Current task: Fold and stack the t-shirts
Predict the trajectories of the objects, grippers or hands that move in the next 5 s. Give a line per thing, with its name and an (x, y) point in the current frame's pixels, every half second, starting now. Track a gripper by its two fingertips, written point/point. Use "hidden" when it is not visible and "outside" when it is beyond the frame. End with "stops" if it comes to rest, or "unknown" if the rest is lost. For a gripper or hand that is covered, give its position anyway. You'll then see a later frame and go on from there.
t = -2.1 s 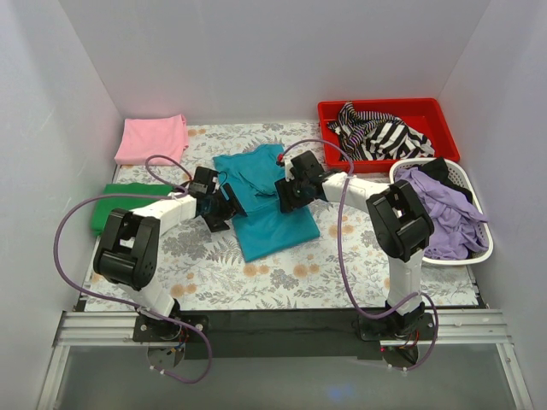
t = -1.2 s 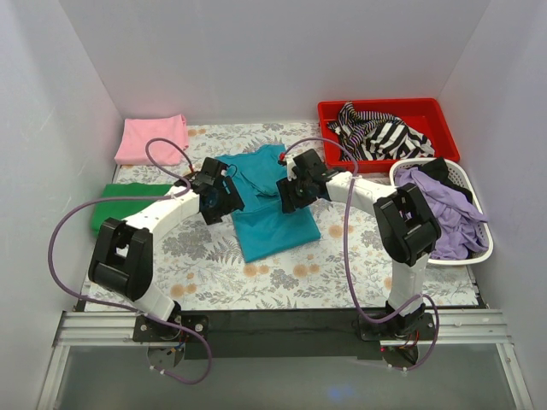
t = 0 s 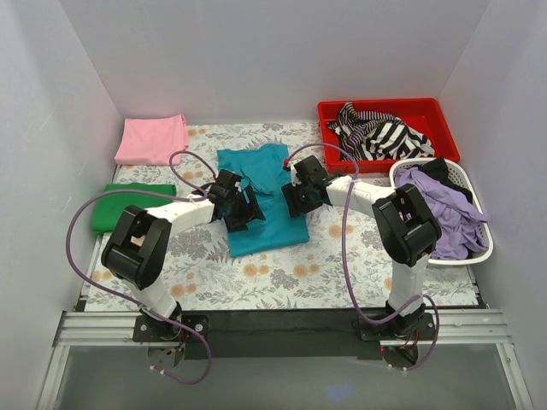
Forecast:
teal t-shirt: (262, 200) (258, 198) (256, 198) (256, 197) (256, 198) (258, 198) (259, 203) (265, 214) (267, 218) (266, 205) (266, 194)
robot's left gripper: (246, 227)/(263, 218) (240, 223)/(258, 215) (224, 218)/(251, 207) (216, 248)/(241, 232) (223, 245)/(242, 230) (229, 249)/(232, 246) (229, 251)/(230, 250) (229, 261)/(231, 260) (232, 241)/(233, 240) (241, 204)/(242, 203) (235, 184)/(237, 183)
robot's right gripper: (292, 215)/(305, 209) (299, 219)/(313, 214) (289, 224)/(301, 218) (285, 244)/(297, 242) (285, 242)/(297, 241) (292, 239)/(298, 240) (297, 243)/(297, 243) (304, 261)/(304, 261) (299, 246)/(299, 246) (297, 205)/(297, 205) (297, 181)/(297, 181)

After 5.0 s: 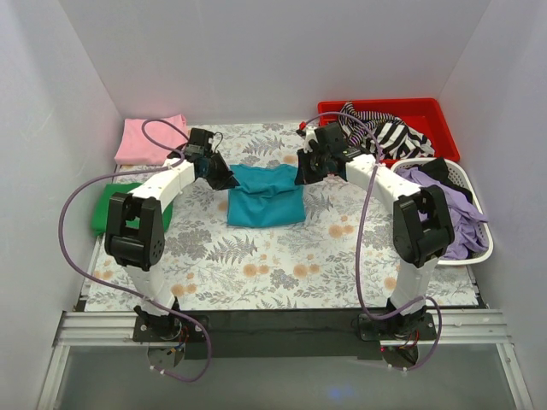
teal t-shirt: (266, 196) (262, 181) (262, 174) (262, 174) (262, 174) (262, 174) (262, 174) (262, 174) (262, 175) (261, 170) (260, 146)
robot's left gripper: (237, 185)/(238, 184) (229, 172)/(231, 171) (228, 163)/(234, 157) (227, 135)/(232, 129) (233, 163)/(238, 158) (228, 160)/(234, 156) (228, 161)/(234, 157) (231, 158)/(236, 156) (232, 156)/(234, 155) (232, 151)/(233, 150) (230, 123)/(231, 122)
robot's right gripper: (296, 182)/(296, 182) (295, 172)/(295, 172) (292, 157)/(306, 154) (283, 139)/(299, 134) (282, 161)/(297, 157) (288, 166)/(303, 162) (286, 166)/(300, 163) (292, 168)/(293, 168) (294, 160)/(294, 160) (295, 157)/(295, 157) (291, 130)/(291, 130)

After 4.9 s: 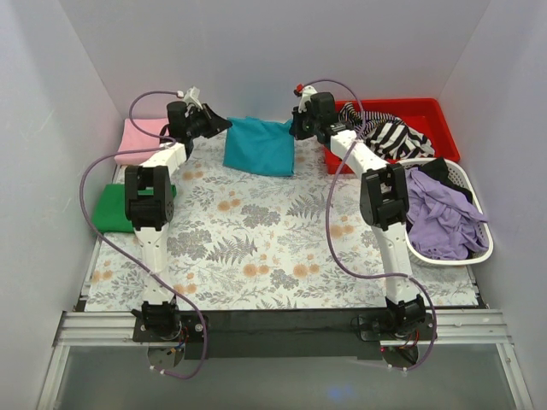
teal t-shirt: (260, 147) (261, 144) (261, 143) (261, 143) (265, 163) (282, 213) (288, 225) (287, 225) (286, 224) (270, 218) (259, 211)
robot's left gripper: (230, 124)/(231, 123) (228, 132)/(233, 129) (225, 122)/(231, 119) (255, 136)/(260, 134) (254, 164)/(259, 161) (246, 210)/(253, 207) (250, 218)/(257, 215) (264, 203)/(270, 201) (266, 198)/(272, 196) (262, 198)/(268, 197) (250, 189)/(258, 187)
robot's right gripper: (291, 131)/(291, 131) (285, 134)/(305, 130) (281, 124)/(301, 118) (260, 143)/(276, 134) (263, 169)/(278, 162) (269, 242)/(285, 228) (280, 242)/(301, 229) (319, 225)/(346, 225) (316, 235)/(342, 236) (290, 212)/(308, 208) (275, 195)/(293, 185)

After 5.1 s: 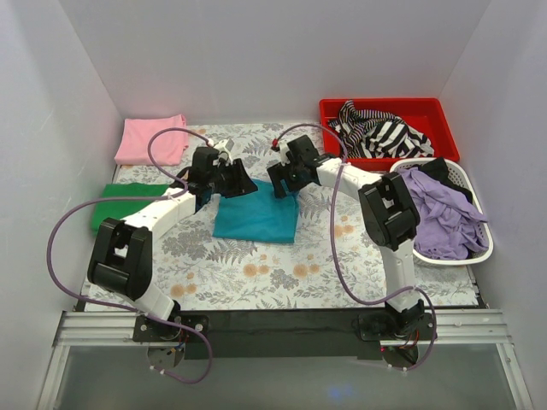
teal t-shirt: (257, 210) (257, 210) (257, 210) (257, 210) (257, 210) (257, 210) (257, 210) (259, 207) (265, 195) (271, 183) (272, 179)
robot's left gripper: (248, 189)/(257, 187) (229, 184)/(238, 181) (224, 183)/(233, 181) (220, 194)/(230, 193) (223, 193)/(233, 192) (226, 192)/(235, 191) (228, 191)/(235, 190) (230, 177)/(232, 177) (237, 165)/(238, 165) (249, 156)/(251, 155) (237, 149)/(239, 149)
robot's right gripper: (276, 194)/(294, 185) (281, 186)/(298, 176) (280, 201)/(296, 190) (279, 202)/(295, 192) (284, 200)/(299, 189) (280, 204)/(293, 195) (284, 203)/(287, 200) (288, 189)/(288, 189) (303, 182)/(303, 182) (297, 161)/(305, 158) (289, 149)/(306, 142)

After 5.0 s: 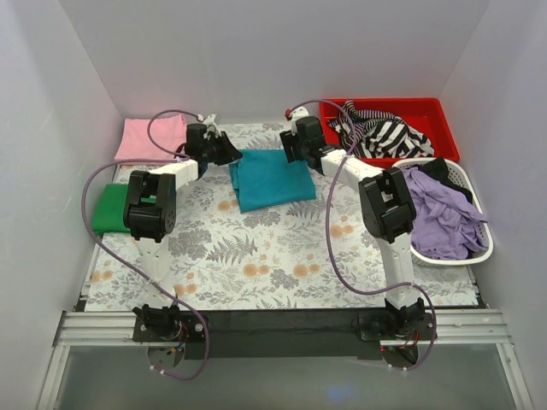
teal t-shirt: (272, 179) (271, 180) (271, 180) (267, 182) (262, 188) (255, 202) (254, 203) (258, 205) (266, 209) stops
robot's left gripper: (240, 155)/(242, 154) (227, 148)/(232, 146) (236, 155)/(241, 153) (235, 165)/(239, 164) (234, 170)/(235, 170) (222, 175)/(229, 172) (216, 192)/(229, 188) (228, 198)/(238, 195) (236, 206)/(238, 205) stops
robot's right gripper: (290, 152)/(307, 145) (283, 146)/(301, 138) (279, 161)/(295, 154) (271, 172)/(287, 165) (264, 198)/(276, 192) (269, 196)/(287, 186) (288, 198)/(307, 189) (291, 200)/(310, 192) (294, 200)/(312, 196) (291, 185)/(308, 181) (285, 185)/(300, 181)

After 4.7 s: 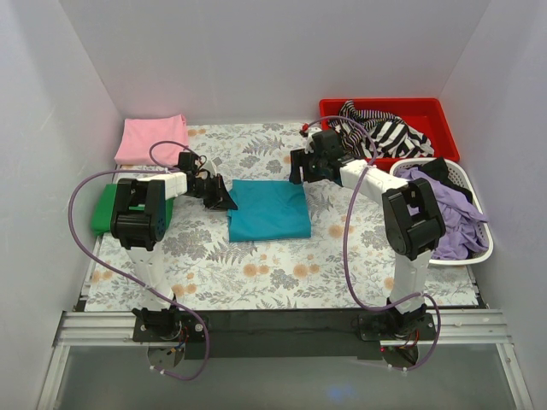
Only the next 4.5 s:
teal t-shirt: (269, 210) (269, 210) (269, 210) (269, 210) (269, 210) (271, 210) (276, 211) (277, 203) (242, 158) (207, 141)
robot's left gripper: (236, 208)/(238, 208) (236, 208)/(238, 208) (236, 208)/(238, 208) (236, 208)/(238, 208) (236, 208)/(238, 208) (236, 208)/(238, 208) (241, 210)/(243, 209) (247, 197)/(249, 197) (226, 141)/(228, 141) (180, 131)/(182, 131)
robot's right gripper: (290, 179)/(307, 175) (283, 188)/(298, 183) (287, 185)/(303, 179) (280, 181)/(294, 174) (281, 196)/(296, 190) (282, 187)/(297, 181) (287, 161)/(304, 151) (294, 181)/(311, 173) (293, 185)/(310, 176) (289, 194)/(305, 187)

